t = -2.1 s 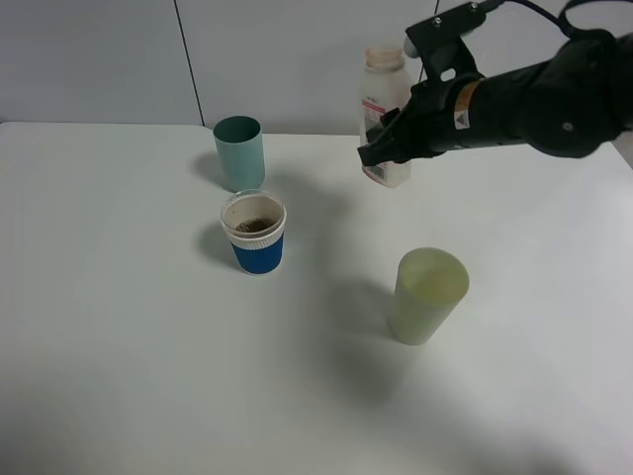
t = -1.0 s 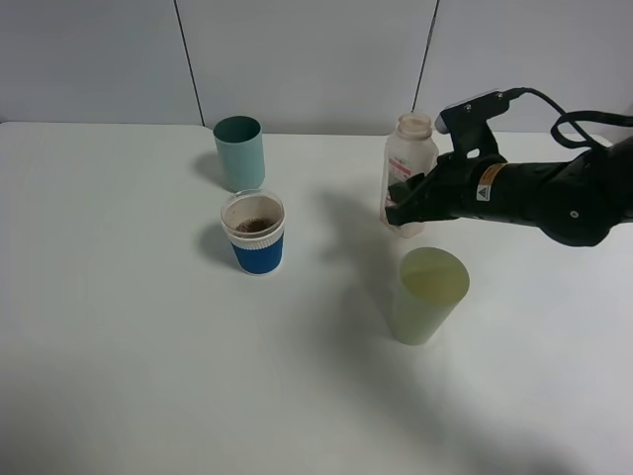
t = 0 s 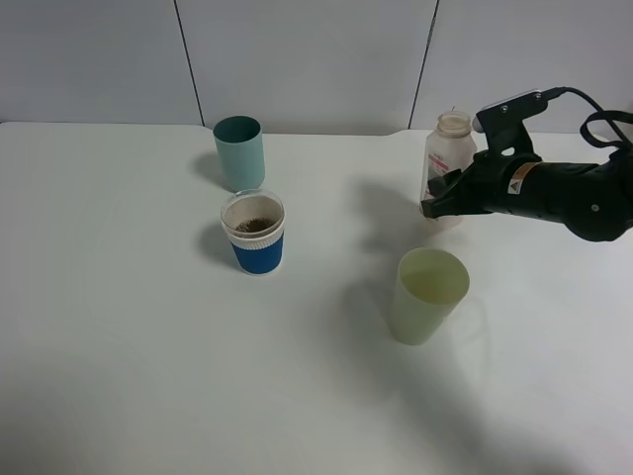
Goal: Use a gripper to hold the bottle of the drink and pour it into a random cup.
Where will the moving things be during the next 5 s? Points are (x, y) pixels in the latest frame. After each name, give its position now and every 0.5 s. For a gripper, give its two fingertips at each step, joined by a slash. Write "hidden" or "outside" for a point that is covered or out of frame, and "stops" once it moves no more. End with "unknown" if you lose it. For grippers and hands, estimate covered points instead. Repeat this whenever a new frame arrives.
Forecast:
clear plastic drink bottle: (448, 170) (458, 166) (463, 168) (462, 175) stops
black robot gripper: (431, 185)/(462, 175) (440, 179)/(470, 171) (444, 180)/(474, 172) (442, 185)/(473, 178) (438, 189)/(473, 180) (428, 187)/(476, 177) (451, 132)/(495, 122) (473, 76)/(515, 66) outside outside outside

